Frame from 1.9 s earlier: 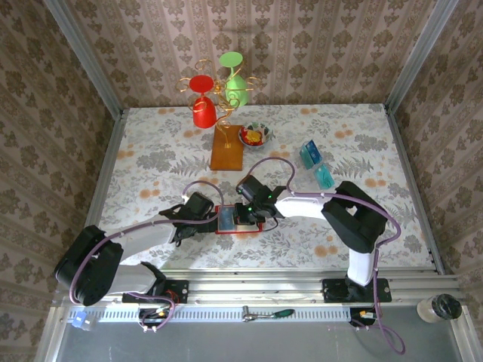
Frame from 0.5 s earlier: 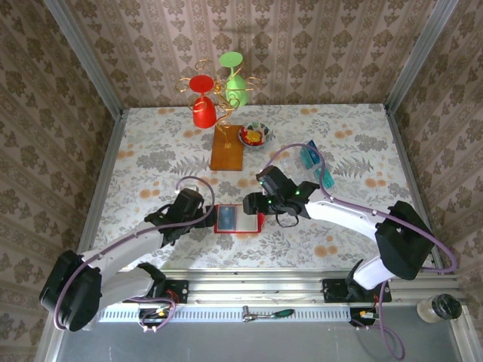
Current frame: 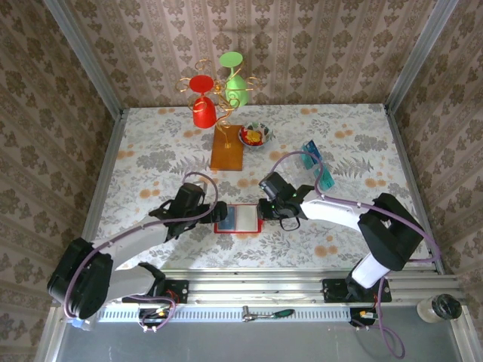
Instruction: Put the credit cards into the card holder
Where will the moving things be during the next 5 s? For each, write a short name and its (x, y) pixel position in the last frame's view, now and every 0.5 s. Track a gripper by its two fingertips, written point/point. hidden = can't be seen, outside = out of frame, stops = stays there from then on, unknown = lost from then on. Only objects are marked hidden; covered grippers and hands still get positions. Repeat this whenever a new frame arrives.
robot's left gripper: (199, 209)/(223, 208) (207, 208)/(230, 206) (211, 209)/(234, 207) (215, 209)/(237, 207) (215, 205)/(237, 204) (233, 197)/(255, 196) (245, 201)/(267, 202) (251, 206)/(273, 206) (251, 204)/(273, 203) (229, 179)/(250, 176) (186, 187)/(207, 178)
robot's right gripper: (261, 212)/(266, 212) (265, 211)/(265, 211) (264, 212)/(264, 212) (262, 212)/(262, 212) (261, 212)/(261, 212) (262, 211)/(262, 211) (271, 210)/(276, 211) (281, 203)/(290, 205) (287, 205)/(295, 208) (260, 215)/(266, 215) (222, 221)/(226, 220)

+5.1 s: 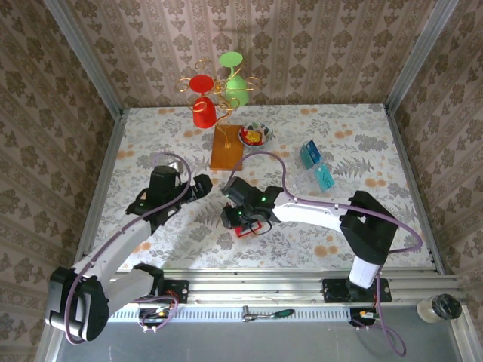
robot's left gripper: (186, 190)/(207, 181) (196, 202)/(218, 195) (211, 205)/(235, 206) (213, 209)/(237, 212) stops
robot's right gripper: (226, 220)/(230, 219) (250, 220)/(253, 220) (250, 220)/(253, 220) (250, 220)/(253, 220) (255, 208)/(259, 208) (259, 205)/(265, 205) (259, 206)/(262, 206) (259, 207)/(261, 207) (256, 208)/(256, 208) (250, 209)/(250, 209) (248, 212)/(248, 212)

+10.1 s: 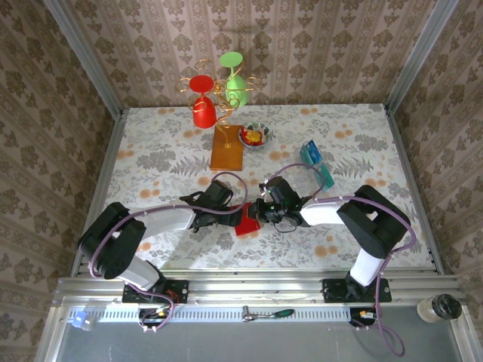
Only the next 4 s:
robot's left gripper: (212, 210)/(236, 215) (204, 191)/(229, 194) (169, 175)/(196, 172) (132, 180)/(160, 172) (121, 178)/(149, 171) (128, 174)/(155, 169) (141, 173)/(167, 171) (145, 169)/(172, 169) (146, 173)/(172, 173)
robot's right gripper: (248, 214)/(249, 214) (252, 203)/(266, 207) (310, 172)/(333, 184) (365, 167)/(386, 187) (360, 165)/(383, 180) (345, 161)/(370, 171) (328, 168)/(354, 171) stops

